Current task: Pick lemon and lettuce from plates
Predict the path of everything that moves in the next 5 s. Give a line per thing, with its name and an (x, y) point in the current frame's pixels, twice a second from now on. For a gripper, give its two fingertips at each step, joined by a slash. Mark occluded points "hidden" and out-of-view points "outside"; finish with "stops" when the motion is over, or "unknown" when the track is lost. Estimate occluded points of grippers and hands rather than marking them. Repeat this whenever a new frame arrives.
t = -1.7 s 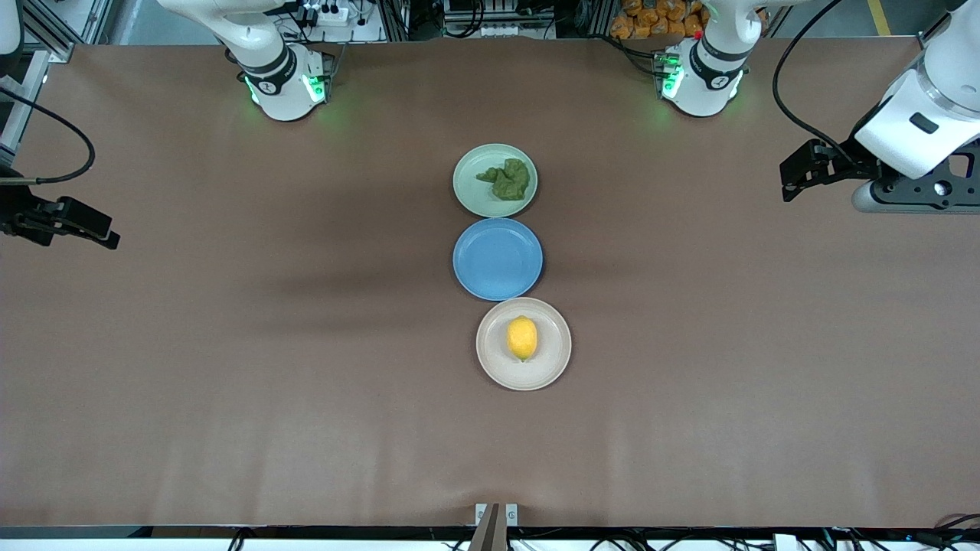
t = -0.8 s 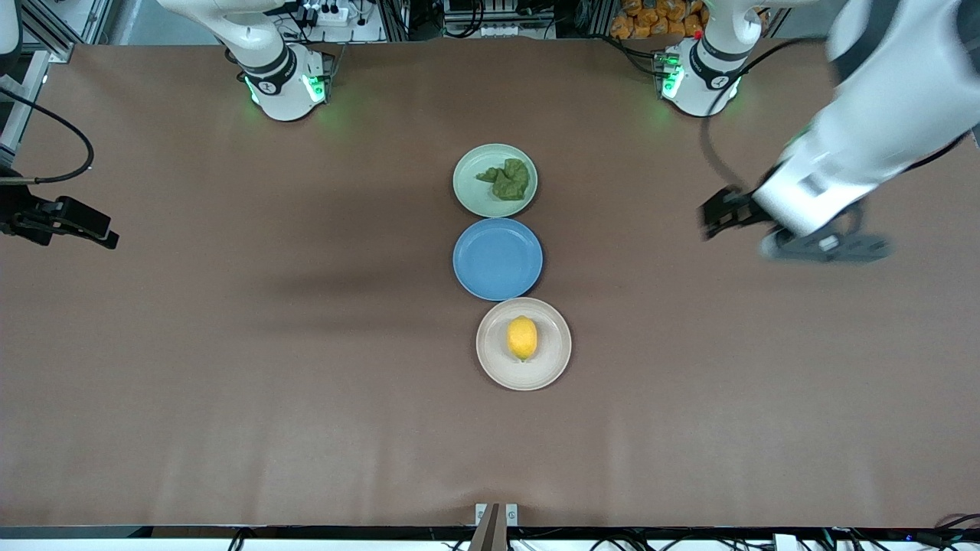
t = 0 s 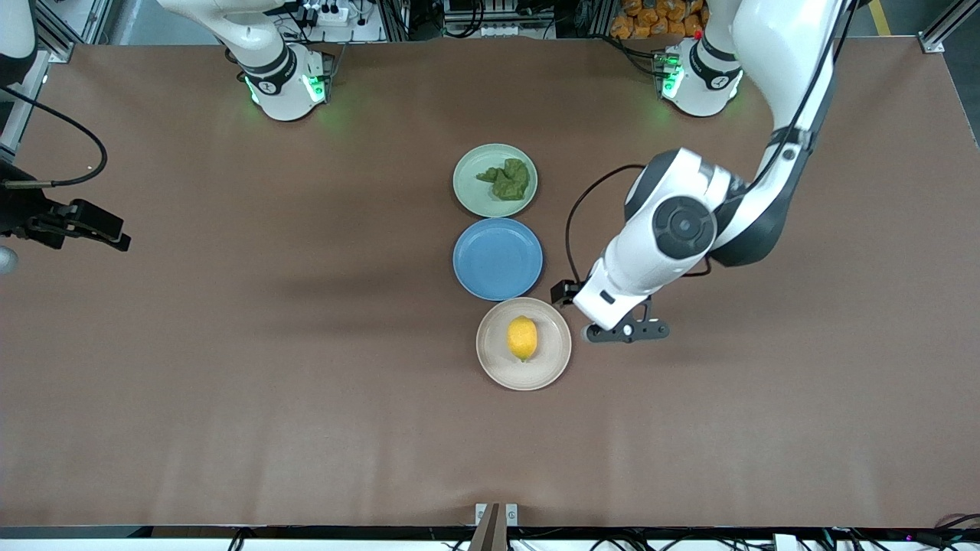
yellow lemon: (522, 338) (522, 338) (522, 338) (522, 338) (523, 340) (528, 350) (560, 357) hidden hidden (716, 333) (709, 328)
robot's left gripper: (564, 301)/(611, 299) (536, 321)/(579, 314) (508, 324)/(548, 317) (497, 328)/(535, 322) (500, 330)/(532, 325) (510, 341)/(535, 336) (527, 342)/(555, 338) (628, 321)/(660, 319) (691, 316)/(722, 316) (698, 319)/(726, 319) (693, 314)/(720, 313)
robot's right gripper: (64, 242)/(125, 244) (75, 244)/(135, 245) (124, 251)/(180, 254) (245, 244)/(295, 253) (356, 209)/(402, 217) (424, 180)/(465, 188) (466, 166)/(504, 173) (486, 169)/(522, 177) (490, 175)/(525, 183) (499, 185)/(513, 187) (500, 193)/(502, 193)

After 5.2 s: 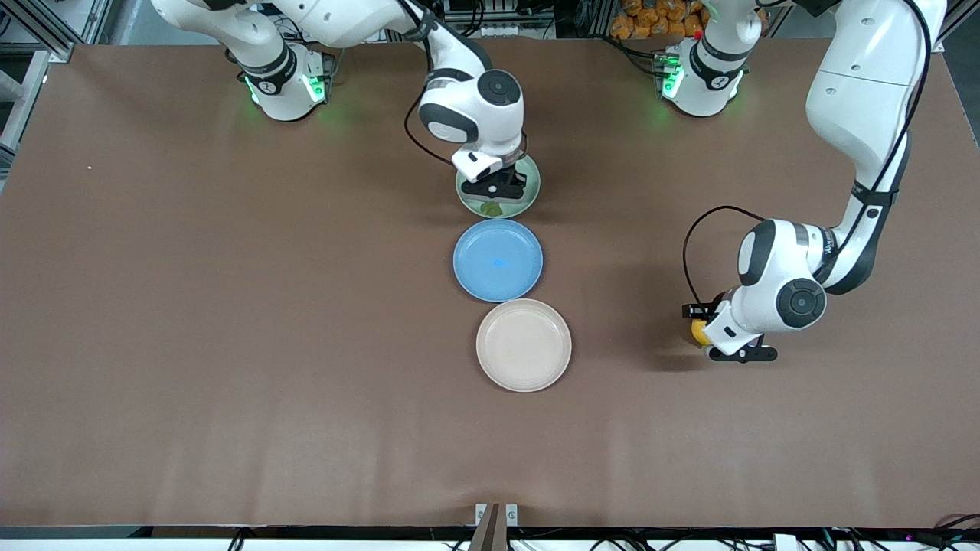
green lettuce leaf: (492, 196) hidden hidden (289, 256) (247, 259) (228, 268) (247, 276) (259, 278) stops
robot's left gripper: (692, 314)/(718, 313) (688, 315)/(723, 314) (721, 316)/(769, 315) (758, 282)/(816, 280) (771, 251)/(833, 250) (793, 224)/(859, 222) (807, 193)/(876, 190) (801, 193)/(869, 190) (796, 189)/(863, 187) (795, 189)/(862, 187) (788, 187)/(855, 187)
robot's right gripper: (495, 199)/(496, 199) (455, 208)/(457, 208) (387, 228)/(389, 227) (328, 242)/(330, 241) (259, 253)/(261, 253) (235, 261)/(237, 261) (220, 273)/(235, 274) (189, 282)/(231, 288) (162, 275)/(208, 282) (116, 259)/(170, 263) (64, 232)/(126, 238)

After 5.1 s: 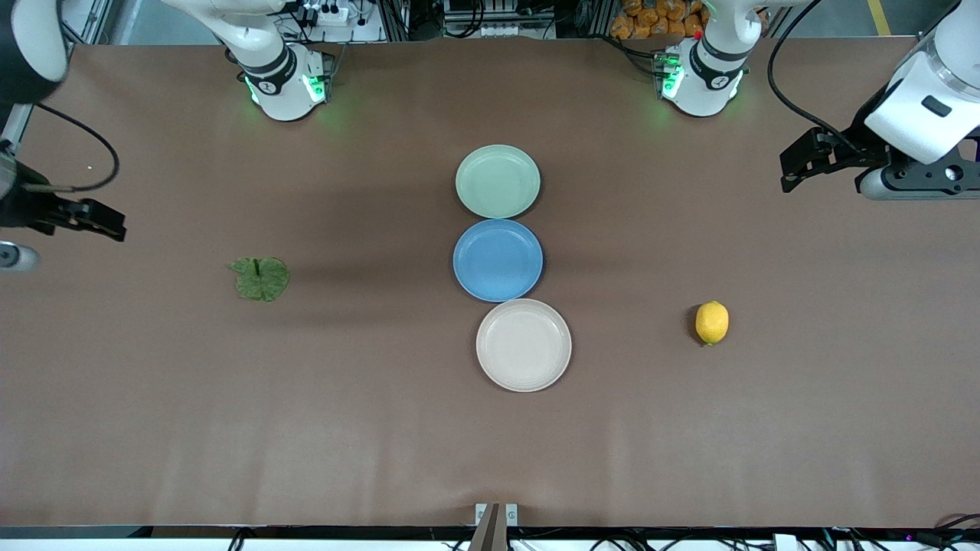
robot's left gripper: (787, 187)/(854, 187) (785, 186)/(853, 184) (790, 185)/(858, 183) (815, 188)/(884, 186) (816, 192)/(884, 190) (809, 194)/(875, 193) stops
robot's right gripper: (54, 228)/(119, 234) (27, 223)/(96, 230) (43, 222)/(109, 226) (52, 228)/(118, 230) (49, 229)/(116, 228) (50, 229)/(117, 228) (46, 229)/(113, 228) stops

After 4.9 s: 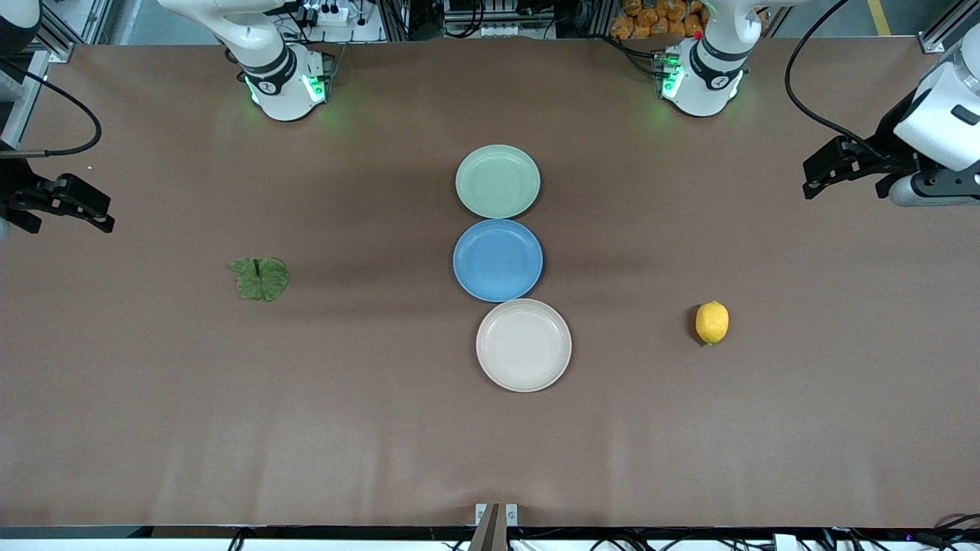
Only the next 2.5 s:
robot's left gripper: (808, 194)/(875, 192) (808, 194)/(874, 192) (802, 193)/(867, 192) (791, 198)/(856, 198) (775, 238)/(837, 239) unknown

